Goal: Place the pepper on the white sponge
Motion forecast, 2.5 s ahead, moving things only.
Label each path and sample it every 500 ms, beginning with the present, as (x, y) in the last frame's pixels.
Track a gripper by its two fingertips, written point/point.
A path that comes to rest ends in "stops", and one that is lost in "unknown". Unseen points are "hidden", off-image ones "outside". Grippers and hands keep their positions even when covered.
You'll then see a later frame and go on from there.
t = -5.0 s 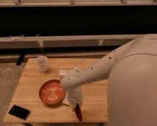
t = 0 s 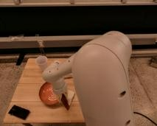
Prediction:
dark red pepper: (65, 101) (66, 99) (68, 95) (69, 94) (70, 93) (71, 91)
robot's right gripper: (61, 99)/(65, 96) (62, 97)/(65, 94) (65, 92)/(68, 90) (65, 92)/(70, 88) (63, 93)/(70, 88) (61, 95)/(72, 86)

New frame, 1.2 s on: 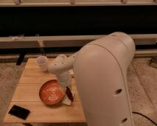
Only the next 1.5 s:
dark red pepper: (69, 94) (69, 94) (71, 93) (71, 90)
robot's right gripper: (66, 91)/(69, 89) (63, 93)/(70, 88) (62, 94)/(71, 86) (62, 94)/(70, 87)

